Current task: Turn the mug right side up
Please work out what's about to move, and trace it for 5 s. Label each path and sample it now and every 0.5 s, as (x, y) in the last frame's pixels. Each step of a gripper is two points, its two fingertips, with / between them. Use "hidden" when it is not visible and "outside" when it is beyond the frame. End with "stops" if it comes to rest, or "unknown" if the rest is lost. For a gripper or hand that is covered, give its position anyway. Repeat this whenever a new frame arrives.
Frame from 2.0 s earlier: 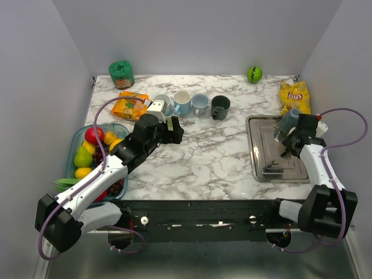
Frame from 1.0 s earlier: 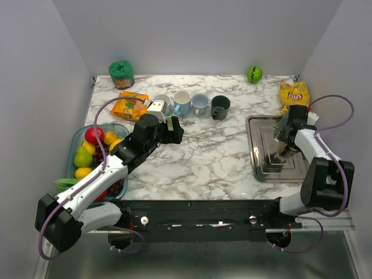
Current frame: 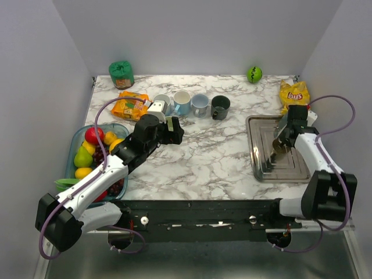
cream mug with black handle: hidden (237, 113) (229, 106) (219, 97) (209, 88) (203, 93) (198, 101) (195, 115) (191, 127) stops
robot's left gripper: (165, 129)/(184, 131) (173, 129)/(190, 132) (191, 120)/(204, 126) (194, 107)/(204, 115) (202, 103)/(207, 106) (206, 103)/(206, 103) (203, 107)/(204, 107) (191, 126)/(193, 126) (185, 138)/(187, 138) (185, 137)/(190, 137) (180, 132)/(195, 133)
robot's right gripper: (285, 141)/(285, 141) (247, 128)/(247, 128) (215, 107)/(215, 107) (209, 102)/(209, 102) (208, 103)/(208, 103) (207, 105)/(207, 105) (207, 111)/(212, 111) (224, 118)/(240, 125) (230, 125)/(248, 132) (241, 126)/(258, 135) (253, 129)/(270, 138)

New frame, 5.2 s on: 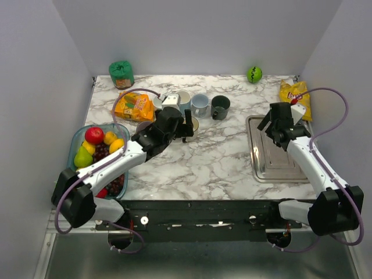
grey-blue faceted mug: hidden hidden hidden hidden hidden (284, 123) (280, 121) (277, 119) (240, 111) (212, 105) (205, 99)
robot's left gripper: (174, 125)/(193, 125) (166, 123)/(185, 126) (162, 125)/(180, 126) (167, 123)/(185, 123) (167, 127)/(184, 125) (165, 129)/(182, 128) (166, 128)/(182, 126) (167, 131)/(183, 129) (171, 128)/(186, 128) (186, 125)/(196, 129) (185, 113)/(193, 119)
robot's right gripper: (265, 127)/(282, 138) (284, 126)/(304, 129) (286, 123)/(306, 121) (282, 125)/(300, 120) (276, 135)/(291, 133) (278, 133)/(288, 132) (284, 129)/(284, 129) (281, 126)/(281, 126) (255, 120)/(255, 120) (207, 117)/(207, 117) (197, 106)/(197, 106)

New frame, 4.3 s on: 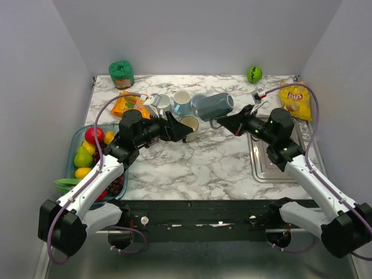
grey-blue faceted mug: (214, 108) (207, 101) (200, 95) (194, 90) (198, 92) (200, 108) (211, 125) (215, 128) stops
robot's left gripper: (181, 126)/(193, 129) (185, 116)/(194, 124) (187, 110)/(192, 113) (192, 105)/(195, 107) (194, 106)/(195, 107) (192, 119)/(194, 120) (207, 137)/(209, 138) (209, 139)/(211, 139) (206, 134)/(215, 136) (195, 123)/(214, 129) (140, 120)/(162, 123)
robot's right gripper: (220, 119)/(220, 119) (198, 108)/(198, 108) (196, 106)/(196, 106) (194, 107)/(194, 107) (195, 106)/(195, 106) (222, 116)/(232, 119) (239, 127)/(252, 133) (243, 135)/(258, 141) (243, 137)/(260, 143) (246, 135)/(264, 142) (262, 120)/(283, 129)

